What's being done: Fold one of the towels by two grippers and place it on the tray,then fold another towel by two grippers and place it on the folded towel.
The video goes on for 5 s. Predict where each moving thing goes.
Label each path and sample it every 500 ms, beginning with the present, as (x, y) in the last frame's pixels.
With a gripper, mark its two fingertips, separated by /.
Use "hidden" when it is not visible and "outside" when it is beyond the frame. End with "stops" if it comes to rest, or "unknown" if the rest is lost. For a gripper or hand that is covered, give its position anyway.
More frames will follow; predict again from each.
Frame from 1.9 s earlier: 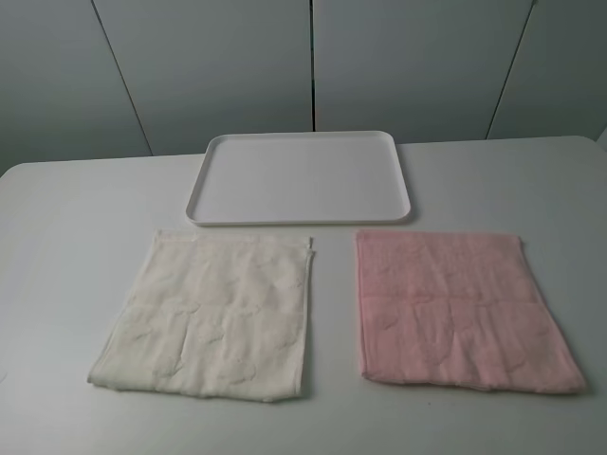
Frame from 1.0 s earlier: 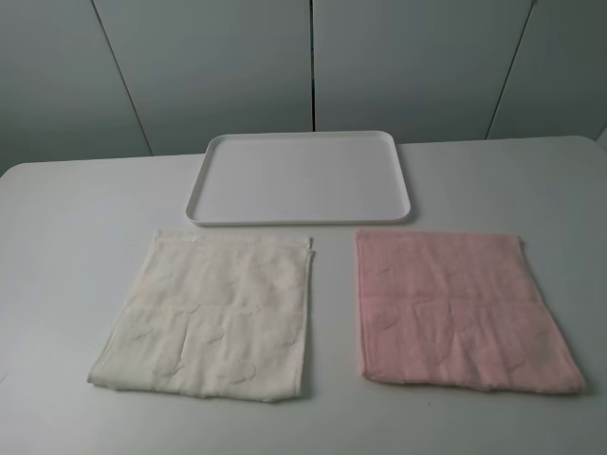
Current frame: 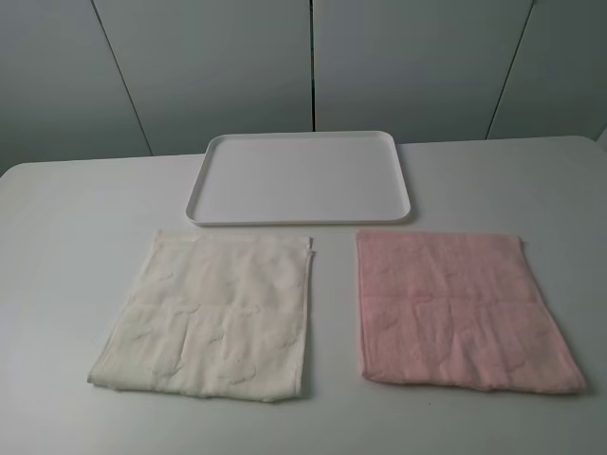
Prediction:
left gripper: outside outside outside (272, 265)/(258, 260) (340, 365)/(340, 349) (352, 393)/(355, 376) (349, 381)/(351, 365) (336, 363)/(339, 348) (344, 367)/(347, 353) (353, 373)/(355, 358) (363, 397)/(368, 375)

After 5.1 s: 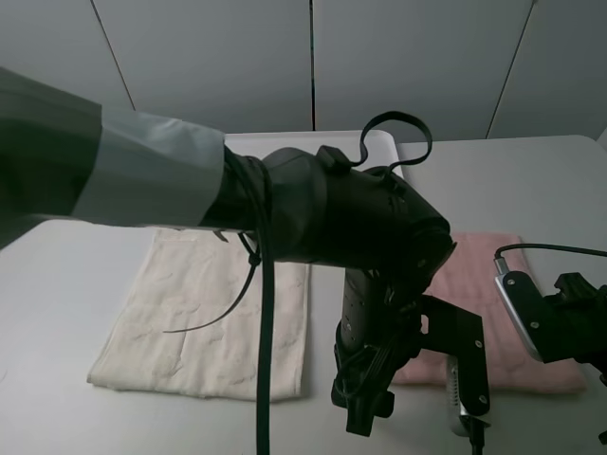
pink towel: (457, 309) (457, 309) (457, 309) (457, 309) (457, 312) (457, 312) (457, 311) (458, 306) (459, 301) (461, 290) (465, 271)
left gripper: (365, 401)/(370, 378) (370, 402)/(373, 379) (369, 399)/(372, 379) (368, 399)/(371, 379) (369, 398)/(371, 378) (374, 390)/(376, 376) (375, 379)/(376, 374) (378, 363)/(378, 358) (380, 347)/(379, 343) (386, 317)/(384, 314) (396, 268)/(393, 267)
right gripper: (599, 438)/(601, 378) (601, 442)/(602, 382) (591, 445)/(592, 385) (580, 438)/(578, 382) (547, 392)/(553, 380) (542, 379)/(543, 374) (541, 378)/(543, 373) (538, 374)/(540, 369) (535, 369)/(537, 365) (531, 345)/(532, 339) (525, 296)/(523, 288)

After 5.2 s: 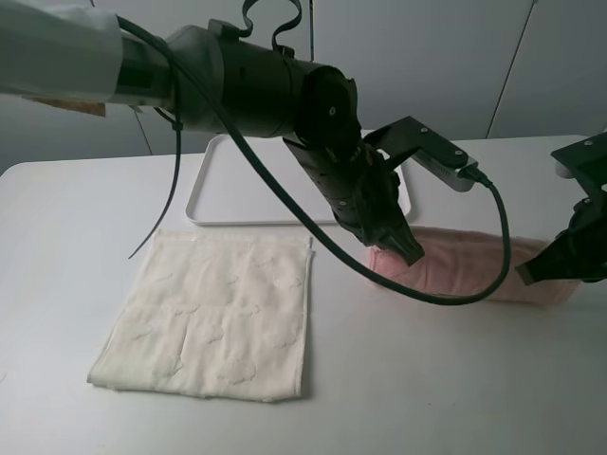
left gripper: (399, 252)/(396, 252) (402, 237)/(396, 241) (405, 223)/(396, 229) (408, 208)/(396, 218) (329, 230)/(376, 244) (326, 240)/(378, 252) (339, 230)/(388, 247) (335, 237)/(381, 256) (335, 245)/(380, 264) stops
right gripper: (524, 281)/(520, 271) (519, 267)/(513, 254) (515, 253)/(506, 237) (510, 238)/(499, 221) (512, 214)/(581, 203) (510, 227)/(585, 217) (512, 239)/(586, 227) (516, 241)/(591, 229) (519, 248)/(594, 236) (522, 267)/(598, 265) (504, 277)/(571, 279)

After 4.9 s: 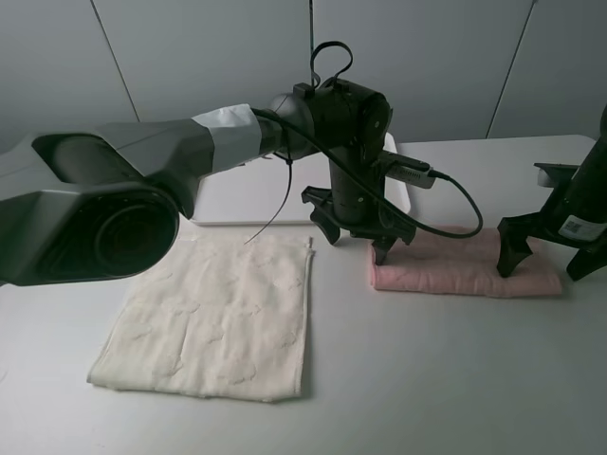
pink towel: (463, 261) (462, 261) (461, 261) (458, 260) (445, 256) (433, 251) (424, 252) (407, 256) (399, 256) stops
left gripper: (333, 244)/(378, 265) (333, 243)/(378, 265) (334, 243)/(378, 265) (333, 243)/(378, 264) (330, 243)/(375, 264) (327, 243)/(373, 264) (328, 244)/(372, 263) (321, 242)/(367, 258) (315, 228)/(361, 240) (311, 208)/(356, 216) (299, 198)/(342, 204)
right gripper: (503, 277)/(574, 280) (508, 275)/(557, 276) (514, 274)/(541, 272) (513, 269)/(521, 265) (485, 247)/(492, 248) (457, 226)/(462, 231) (438, 222)/(443, 228) (410, 231)/(413, 237) (390, 225)/(399, 239) (374, 213)/(391, 237) (398, 213)/(425, 241)

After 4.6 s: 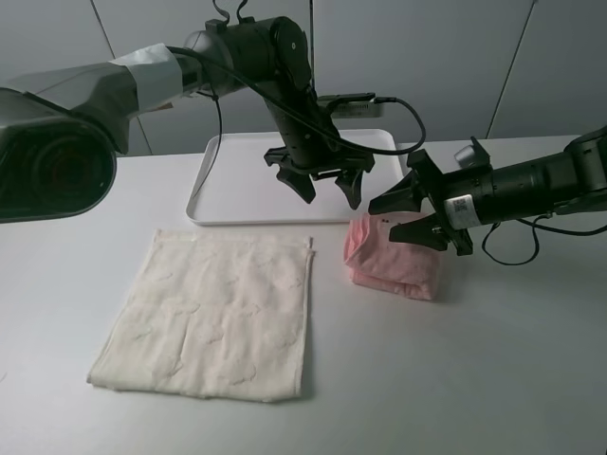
pink towel: (395, 255) (396, 254) (396, 253) (396, 253) (392, 246) (374, 200) (335, 123) (298, 136) (299, 157) (305, 161) (309, 163)
left gripper: (309, 203)/(355, 209) (295, 196)/(338, 202) (289, 193)/(330, 198) (289, 193)/(331, 199) (288, 185)/(330, 191) (273, 146)/(315, 152) (233, 102)/(275, 101) (207, 108)/(246, 103) (201, 110)/(240, 105) (193, 108)/(232, 106) (174, 143)/(195, 144)
right gripper: (369, 209)/(389, 237) (409, 215)/(439, 242) (421, 226)/(454, 250) (410, 241)/(441, 261) (408, 241)/(414, 245) (391, 186)/(397, 191) (351, 106)/(357, 112) (312, 124)/(317, 129) (311, 147)/(319, 154) (338, 112)/(369, 125) (354, 123)/(383, 134)

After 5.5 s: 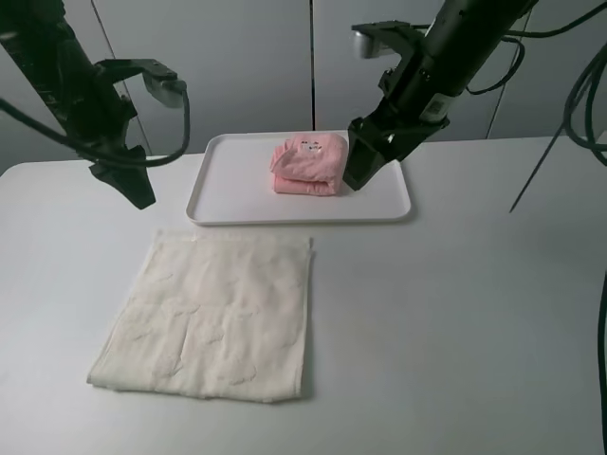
left gripper: (150, 205)/(139, 208) (104, 307)/(101, 312) (83, 372)/(102, 384) (83, 378)/(104, 394) (68, 402)/(89, 423) (73, 396)/(94, 417) (80, 391)/(100, 412) (83, 391)/(103, 413) (83, 391)/(103, 413) (86, 390)/(106, 413) (93, 388)/(113, 409)
right gripper: (350, 180)/(356, 188) (307, 307)/(314, 295) (270, 385)/(276, 365) (269, 407)/(272, 384) (263, 428)/(267, 400) (257, 429)/(262, 402) (273, 430)/(278, 402) (289, 433)/(292, 404) (286, 412)/(288, 390) (284, 398)/(285, 392) (285, 398)/(285, 392)

